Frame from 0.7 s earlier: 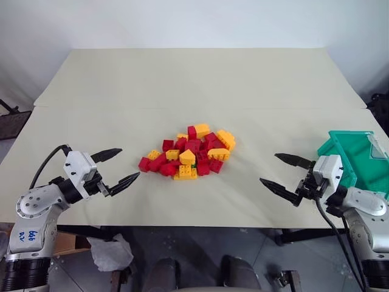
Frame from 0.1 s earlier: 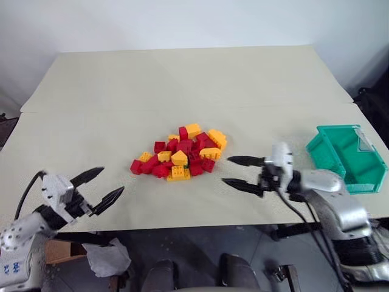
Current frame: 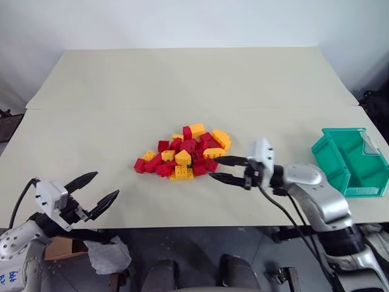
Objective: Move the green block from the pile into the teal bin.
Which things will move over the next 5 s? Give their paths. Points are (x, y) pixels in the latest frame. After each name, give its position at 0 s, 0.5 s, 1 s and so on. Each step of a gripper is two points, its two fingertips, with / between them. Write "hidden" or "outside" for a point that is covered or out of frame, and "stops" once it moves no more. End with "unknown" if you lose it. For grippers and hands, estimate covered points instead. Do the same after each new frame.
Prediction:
green block: (185, 161) (182, 160) (179, 159) (178, 159) (179, 159) (180, 160) (180, 160) (178, 159) (177, 159) (178, 160) (172, 168)
yellow triangular block: (183, 158) (179, 151) (175, 144) (173, 139) (174, 139) (175, 139) (174, 139) (172, 139) stops
wide yellow stepped block: (182, 173) (179, 174) (177, 175) (176, 175) (176, 175) (176, 175) (176, 175) (174, 175) (174, 176) (174, 177) (175, 184)
red square block: (164, 170) (161, 171) (158, 172) (158, 173) (159, 172) (159, 172) (159, 172) (156, 173) (153, 177) (150, 182) (148, 182)
left gripper: (98, 172)/(120, 190) (106, 171)/(127, 190) (114, 170)/(135, 191) (118, 170)/(139, 192) (115, 169)/(136, 190) (114, 167)/(134, 189) (116, 166)/(136, 187) (115, 168)/(137, 188) (116, 166)/(138, 187) (116, 165)/(138, 186) (128, 159)/(149, 182)
right gripper: (213, 159)/(208, 174) (196, 160)/(192, 170) (179, 160)/(176, 166) (178, 163)/(173, 169) (207, 158)/(204, 171) (221, 151)/(218, 170) (189, 146)/(185, 167) (179, 150)/(177, 166) (175, 149)/(173, 165) (176, 151)/(174, 166) (192, 142)/(190, 155)

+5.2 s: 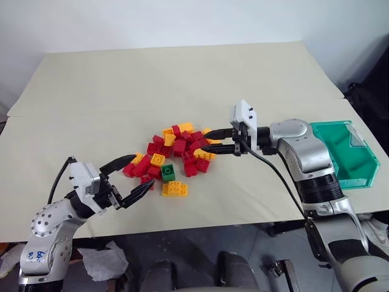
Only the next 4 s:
green block: (168, 173) (170, 172) (169, 172) (183, 158) (221, 136) (284, 145) (347, 155) hidden hidden
yellow triangular block: (170, 140) (172, 139) (171, 139) (173, 139) (175, 139) (178, 139) (181, 139) stops
wide yellow stepped block: (175, 189) (177, 189) (176, 189) (177, 189) (179, 188) (181, 188) stops
red square block: (147, 182) (149, 182) (148, 182) (150, 182) (152, 181) (154, 180) stops
left gripper: (136, 156)/(156, 179) (126, 171)/(144, 193) (121, 175)/(141, 197) (136, 169)/(154, 194) (166, 159)/(179, 189) (182, 155)/(192, 188) (199, 151)/(205, 186) (166, 155)/(175, 185) (125, 162)/(140, 186)
right gripper: (204, 136)/(201, 148) (175, 150)/(172, 175) (169, 158)/(168, 178) (183, 148)/(182, 165) (222, 128)/(221, 141) (286, 136)/(286, 146) (349, 144)/(351, 150) (305, 151)/(303, 171) (263, 169)/(257, 201)

